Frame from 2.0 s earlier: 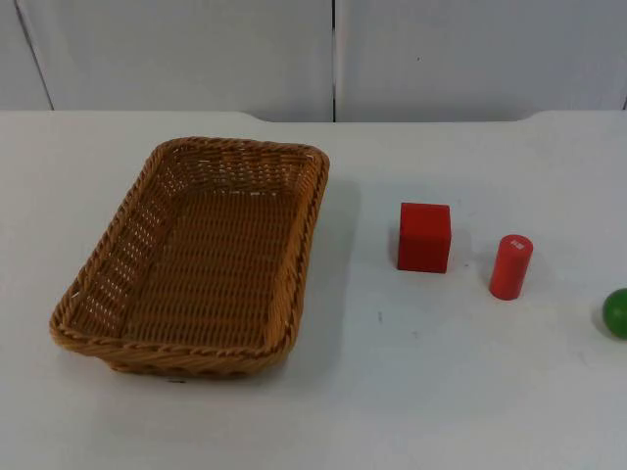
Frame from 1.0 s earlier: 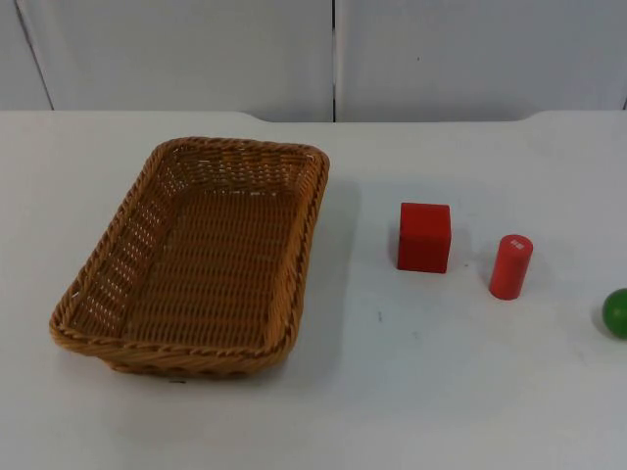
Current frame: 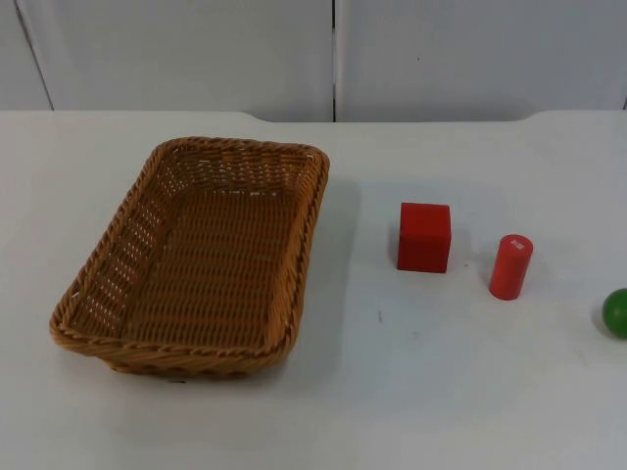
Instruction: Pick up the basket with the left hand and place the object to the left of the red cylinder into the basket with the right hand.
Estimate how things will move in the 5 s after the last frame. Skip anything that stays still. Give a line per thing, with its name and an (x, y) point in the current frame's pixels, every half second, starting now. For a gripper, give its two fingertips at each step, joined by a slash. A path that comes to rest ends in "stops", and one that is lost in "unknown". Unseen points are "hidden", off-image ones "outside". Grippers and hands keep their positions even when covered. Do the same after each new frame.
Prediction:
left gripper: outside outside outside (12, 137)/(0, 152) (57, 132)/(12, 147) (102, 127)/(24, 142) (144, 135)/(43, 150) (168, 188)/(78, 203) (175, 225)/(89, 237) (173, 250)/(91, 261) (162, 258)/(88, 263)

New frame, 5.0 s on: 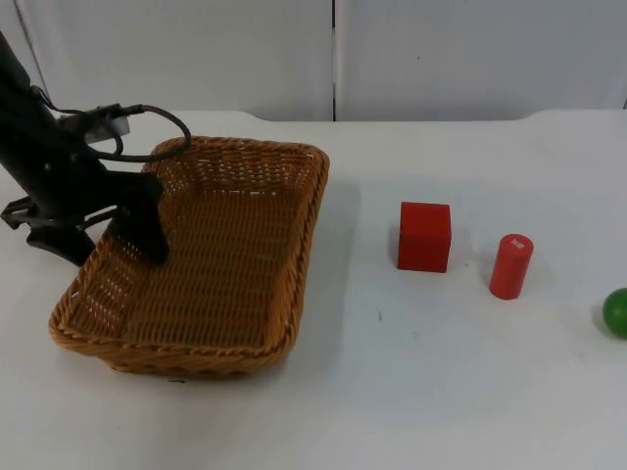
brown wicker basket: (201, 257) (193, 259) (203, 247) (213, 206) (214, 159) (177, 101) (144, 69) (153, 108) (171, 134) stops
left gripper: (162, 258)/(88, 263) (146, 264)/(120, 262) (156, 253)/(127, 252) (165, 213)/(132, 214) (163, 167)/(129, 168) (123, 109)/(87, 114) (82, 76)/(43, 83) (82, 117)/(43, 124) (98, 146)/(60, 151) stops

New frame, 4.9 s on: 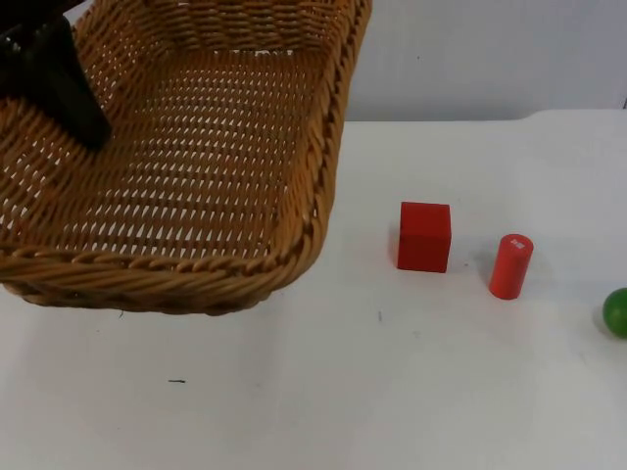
right gripper: outside outside outside outside outside (571, 136)/(578, 106) (478, 190)/(488, 146) (418, 221)/(431, 171) (400, 269)/(417, 211) (395, 273)/(415, 215) (399, 272)/(417, 217)

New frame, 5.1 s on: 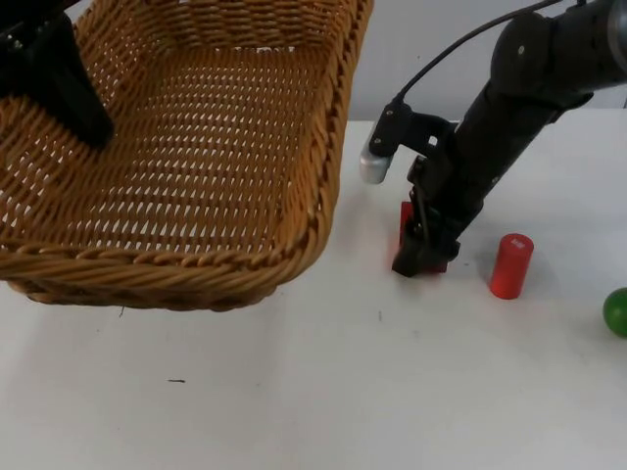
red cube: (424, 237) (428, 234) (453, 177) (510, 59) (540, 3) (498, 3) (457, 4) (377, 19) (288, 38) (250, 52) (246, 65)
right gripper: (401, 272)/(417, 217) (404, 263)/(418, 225) (424, 208)/(440, 168) (473, 90)/(488, 53) (495, 27)/(509, 0) (453, 20)/(471, 0) (412, 13)/(434, 0) (331, 29)/(362, 10) (241, 51)/(282, 22) (201, 50)/(252, 20) (196, 34)/(254, 9)

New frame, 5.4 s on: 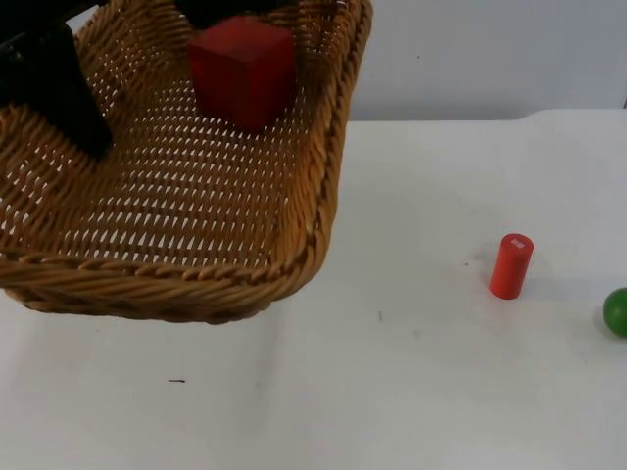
brown wicker basket: (176, 138) (176, 139) (175, 140) (174, 141) (173, 142) (173, 146) (185, 183) (197, 233) (202, 236) (207, 222) (210, 221)
red cube: (243, 74) (243, 74) (243, 75) (243, 76) (243, 76) (245, 81) (252, 120) (258, 174) (258, 179) (260, 166) (263, 166)
left gripper: (103, 153)/(65, 158) (103, 153)/(65, 158) (103, 153)/(64, 158) (102, 154)/(64, 159) (102, 155)/(64, 159) (104, 159)/(66, 163) (119, 188)/(82, 190) (141, 231)/(107, 230) (150, 234)/(119, 232) (155, 222)/(125, 220) (159, 223)/(130, 221)

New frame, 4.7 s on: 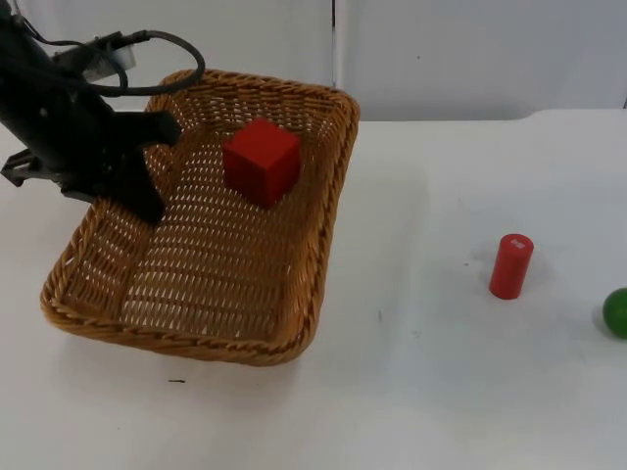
brown wicker basket: (210, 218) (211, 223) (204, 258) (204, 260) (206, 264) (217, 268) stops
red cube: (262, 163) (264, 168) (250, 210) (250, 211) (254, 216) stops
left gripper: (158, 219)/(128, 218) (160, 225)/(130, 223) (155, 263)/(127, 262) (156, 265)/(128, 264) (194, 230)/(108, 254) (190, 215)/(106, 256) (174, 233)/(79, 276) (131, 213)/(19, 247) (80, 152)/(0, 196) outside outside

